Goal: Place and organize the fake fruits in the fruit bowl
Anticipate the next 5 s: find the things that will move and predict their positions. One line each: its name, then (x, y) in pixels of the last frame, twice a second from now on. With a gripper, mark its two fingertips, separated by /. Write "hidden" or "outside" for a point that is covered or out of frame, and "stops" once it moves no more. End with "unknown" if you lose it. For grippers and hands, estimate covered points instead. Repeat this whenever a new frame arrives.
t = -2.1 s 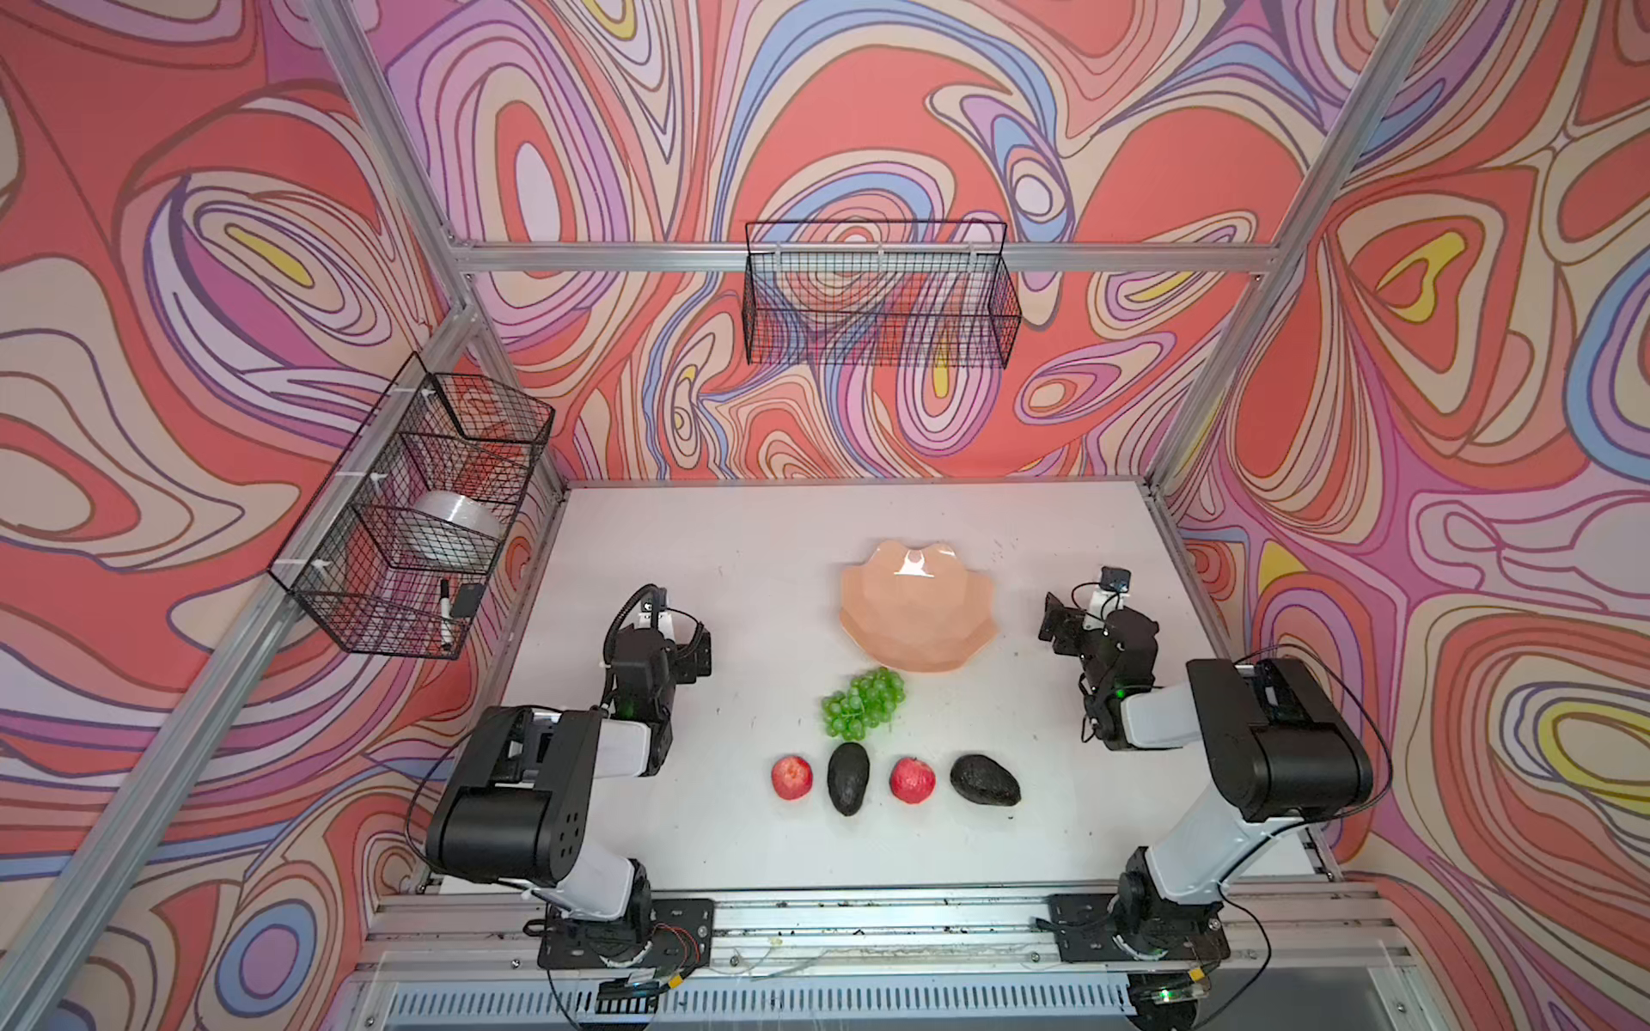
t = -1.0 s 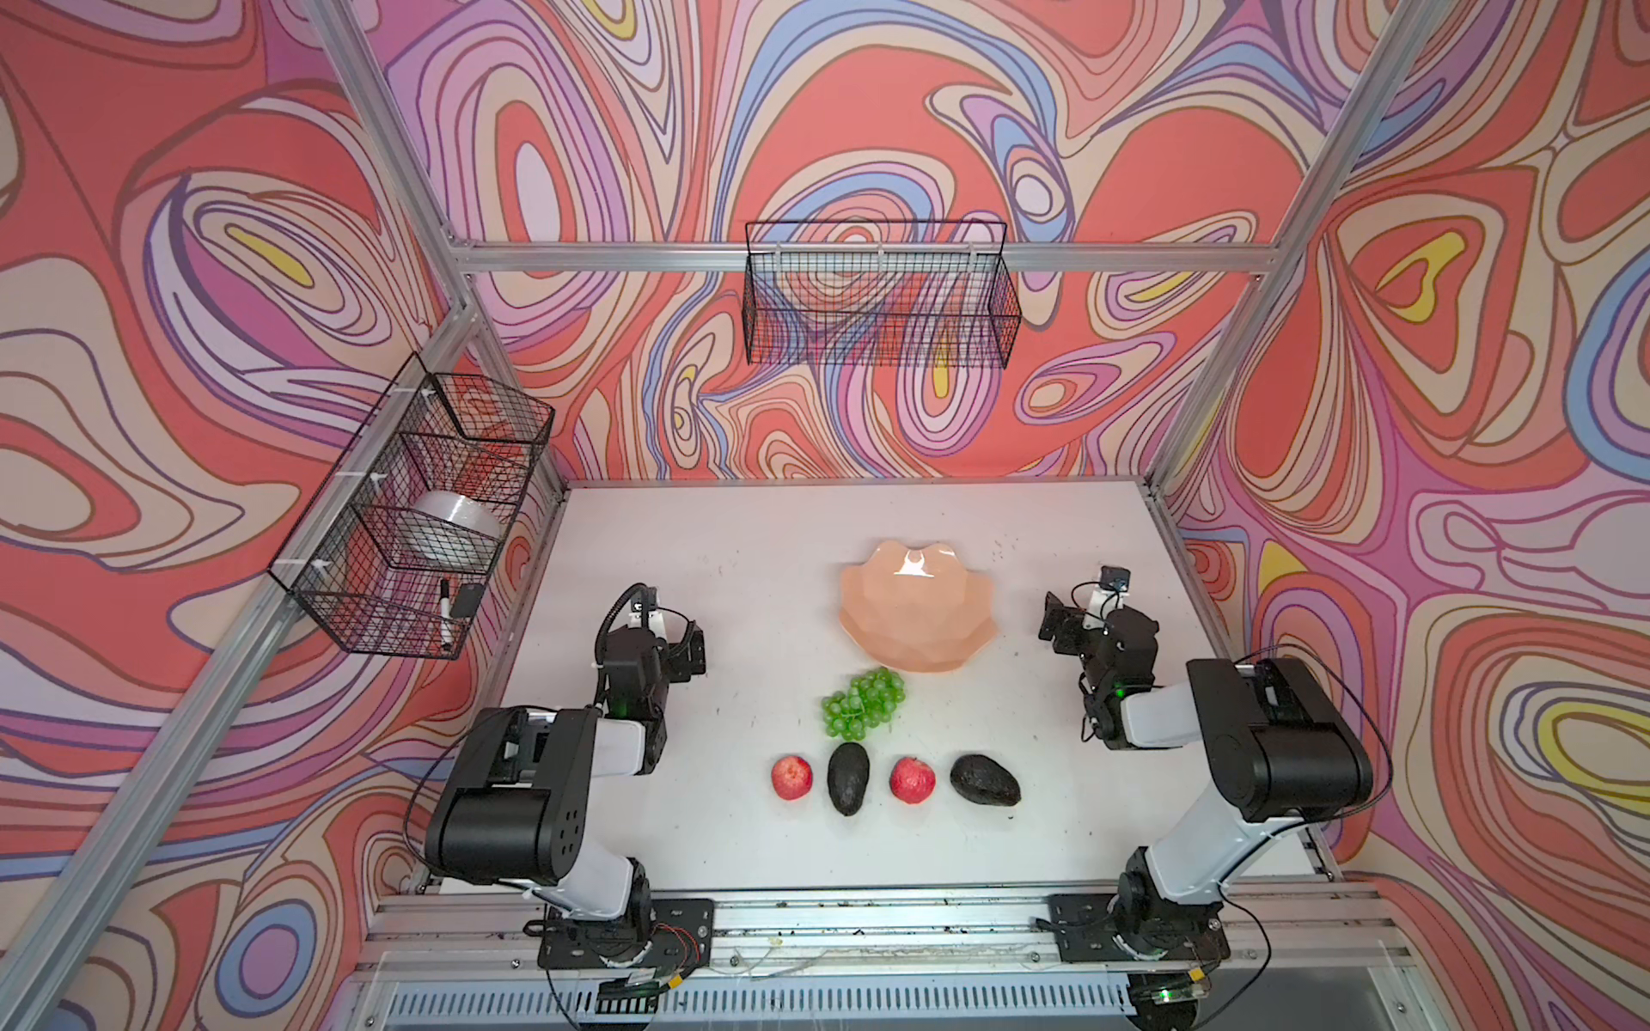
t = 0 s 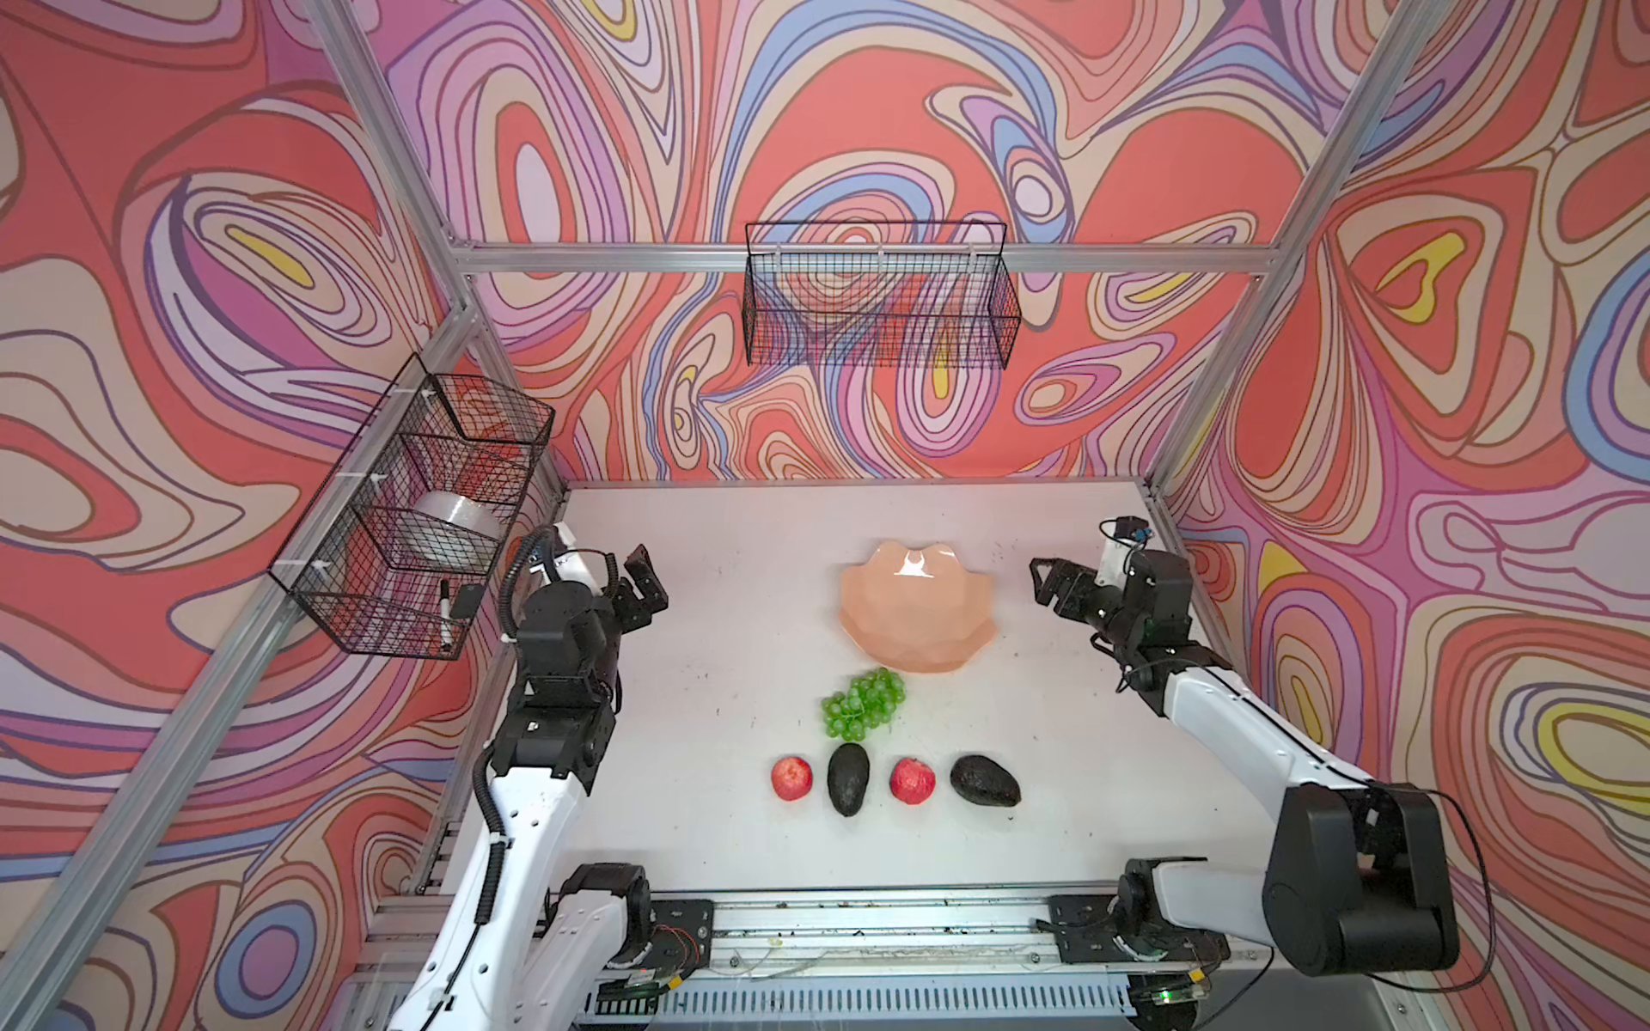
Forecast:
dark avocado: (985, 778) (985, 778) (985, 778) hidden (941, 619) (923, 612) (899, 604) (897, 607) (897, 608) (897, 608) hidden
red apple: (792, 776) (792, 776) (792, 776) (792, 776) (792, 776) (792, 776) (792, 776) (790, 778) (811, 744) (887, 644) (946, 606)
robot's left gripper: (574, 574)/(642, 550) (592, 606)/(658, 585) (588, 610)/(656, 587) (587, 613)/(656, 590) (589, 615)/(657, 593) (630, 670)/(686, 647) (717, 746)/(774, 733) (755, 766)/(811, 757) (781, 746)/(809, 743) (888, 621)/(915, 624) (939, 599)/(964, 603)
robot's right gripper: (1031, 562)/(1078, 575) (955, 701)/(1007, 691) (954, 787)/(1014, 774) (962, 769)/(1007, 766) (964, 687)/(999, 689) (896, 581)/(926, 580) (886, 599)/(914, 598) (887, 575)/(929, 575) (941, 574)/(990, 577) (1009, 651)/(1058, 668) (1020, 687)/(1068, 705)

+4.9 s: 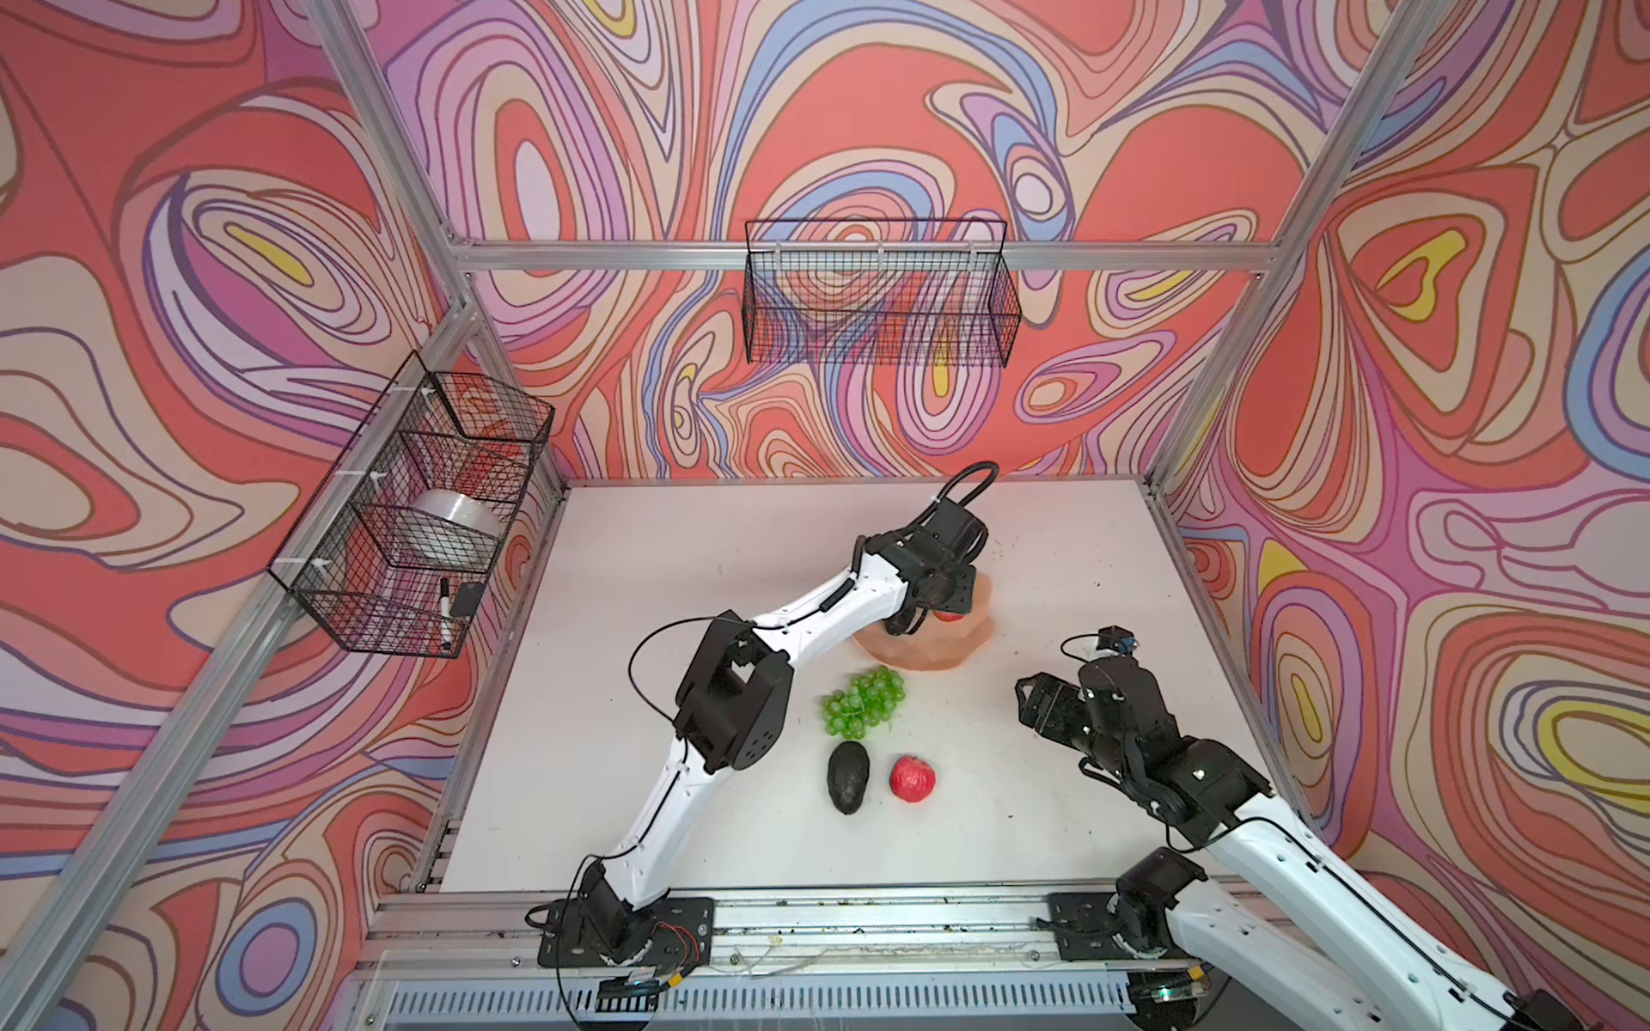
red apple: (913, 778) (913, 778) (913, 778) (913, 778) (910, 786) (902, 794) hidden hidden hidden (928, 585) (928, 585)
robot's left gripper: (941, 592)/(967, 595) (922, 605)/(957, 610) (889, 572)/(935, 572) (700, 600)/(763, 583) (637, 652)/(703, 625) (638, 659)/(705, 632) (636, 664)/(703, 636) (633, 682)/(700, 654) (640, 698)/(705, 671) (705, 722)/(763, 703) (785, 740)/(845, 737)
robot's right gripper: (1020, 685)/(1068, 704) (1014, 692)/(1061, 709) (948, 722)/(990, 720) (886, 771)/(930, 759) (896, 762)/(922, 757) (876, 776)/(927, 766) (886, 791)/(920, 785) (941, 607)/(975, 609) (916, 573)/(945, 573) (907, 580)/(943, 580) (922, 541)/(968, 544)

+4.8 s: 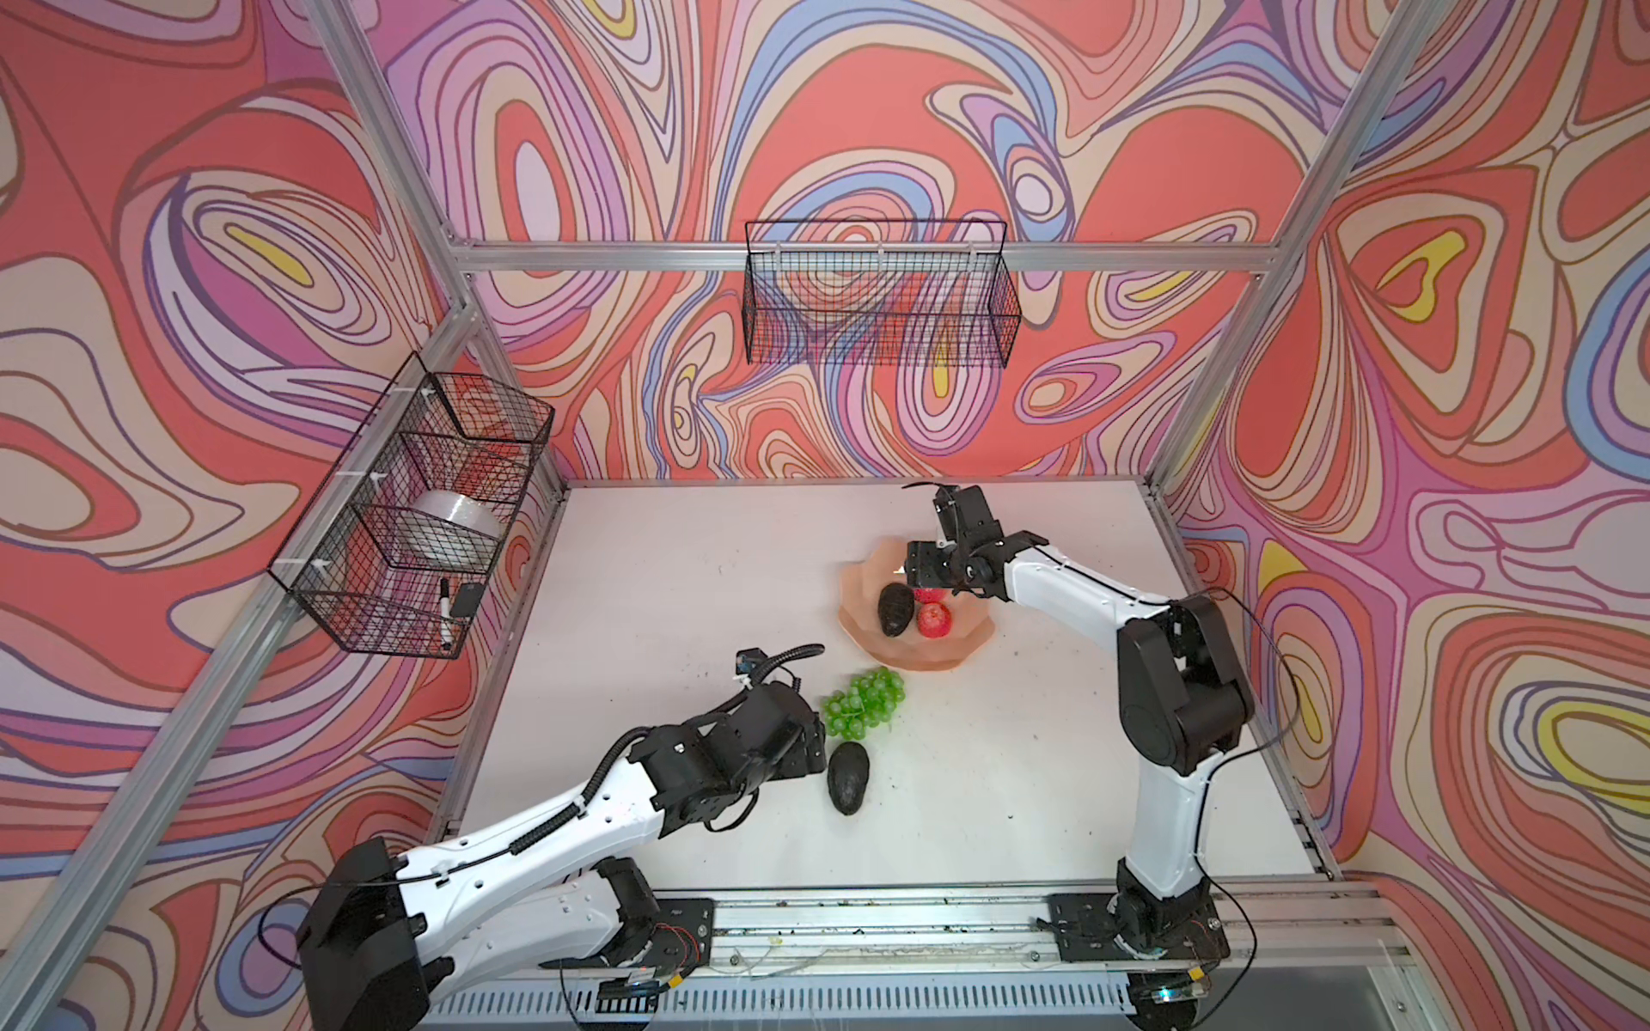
dark avocado: (848, 776) (848, 778) (845, 772) (872, 681) (917, 630) stops
robot's left gripper: (762, 739)/(821, 731) (808, 753)/(868, 754) (831, 779)/(863, 781) (844, 667)/(879, 672) (909, 624)/(939, 635) (902, 628)/(934, 639) (891, 617)/(935, 631) (785, 555)/(850, 562) (649, 617)/(720, 602) (636, 626)/(709, 609) (634, 628)/(707, 611)
robot's right gripper: (907, 565)/(950, 565) (961, 558)/(1011, 566) (981, 583)/(1034, 593) (985, 592)/(1039, 603) (1012, 627)/(1067, 641) (1015, 635)/(1070, 649) (1016, 637)/(1070, 652) (945, 675)/(994, 682) (868, 709)/(923, 719) (838, 688)/(890, 703) (822, 696)/(853, 698)

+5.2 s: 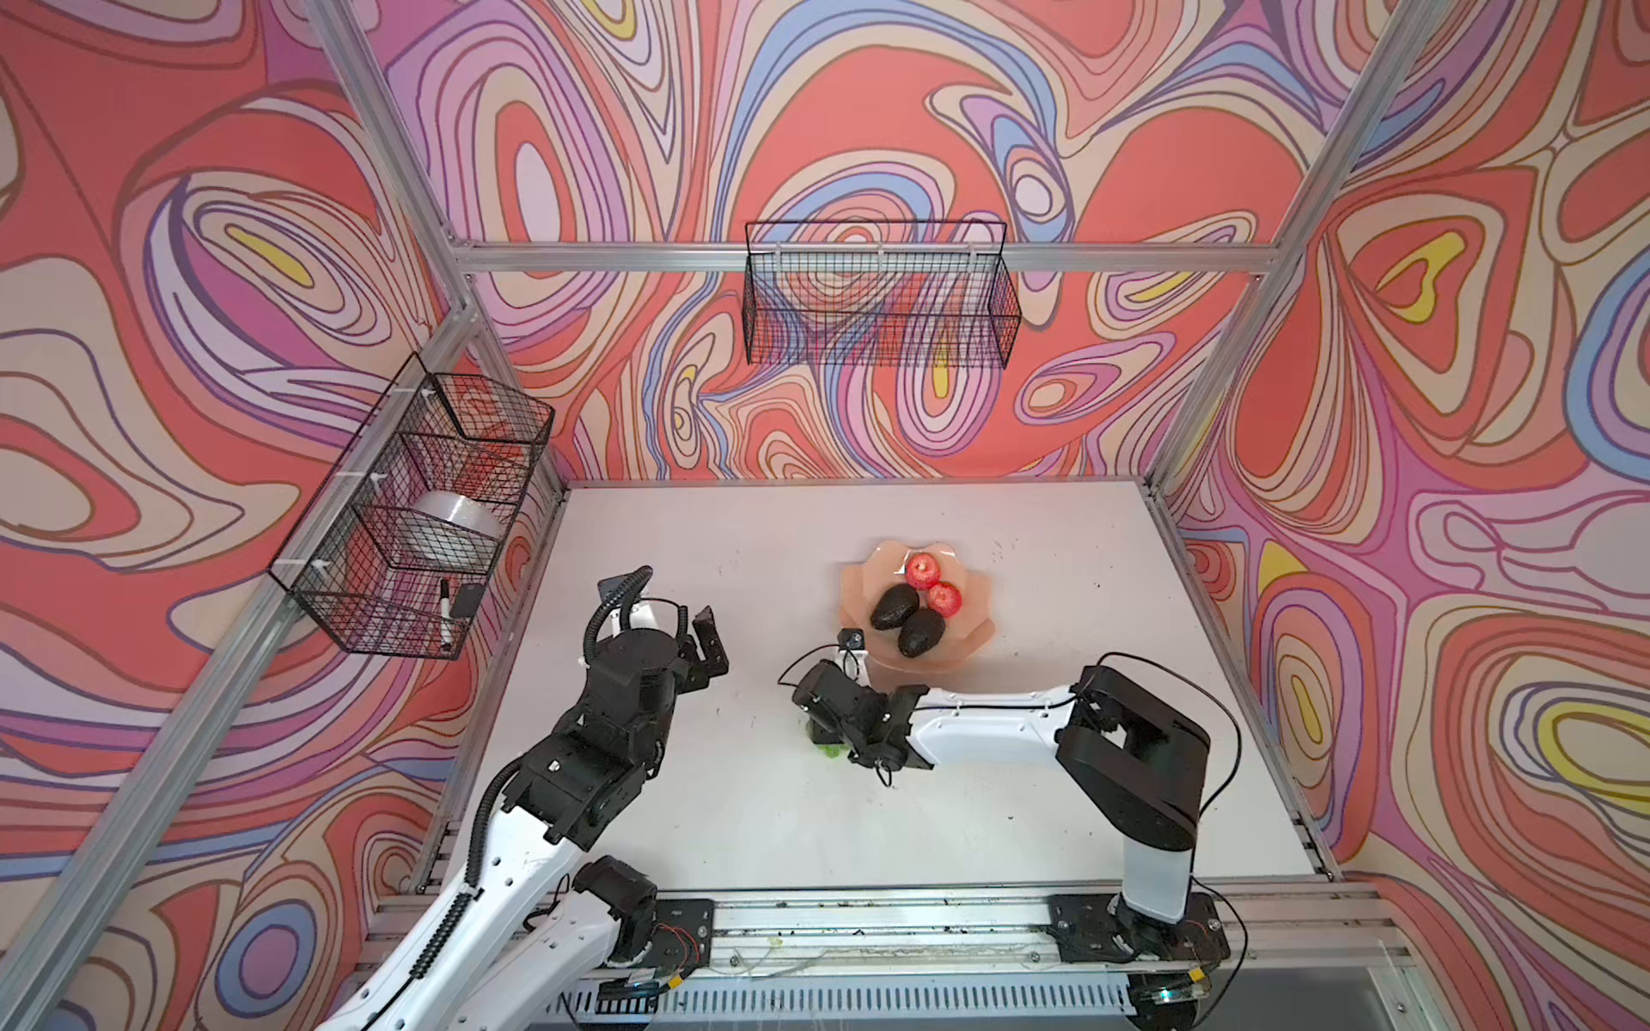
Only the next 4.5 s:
green grape bunch: (835, 717) (831, 669) (882, 592) (893, 589) (904, 606) stops
robot's left gripper: (634, 628)/(707, 611) (629, 628)/(703, 611) (629, 628)/(703, 611) (630, 629)/(704, 612) (629, 630)/(703, 612) (625, 632)/(700, 614) (614, 671)/(685, 661) (590, 668)/(657, 654) (621, 647)/(685, 641) (625, 625)/(689, 620)
robot's right gripper: (823, 704)/(841, 703) (821, 662)/(835, 661) (875, 579)/(888, 580) (883, 581)/(895, 584) (887, 579)/(921, 587) (896, 569)/(950, 576) (1040, 591)/(1101, 604) (1057, 605)/(1118, 619) (1050, 606)/(1109, 614) (1055, 590)/(1114, 600)

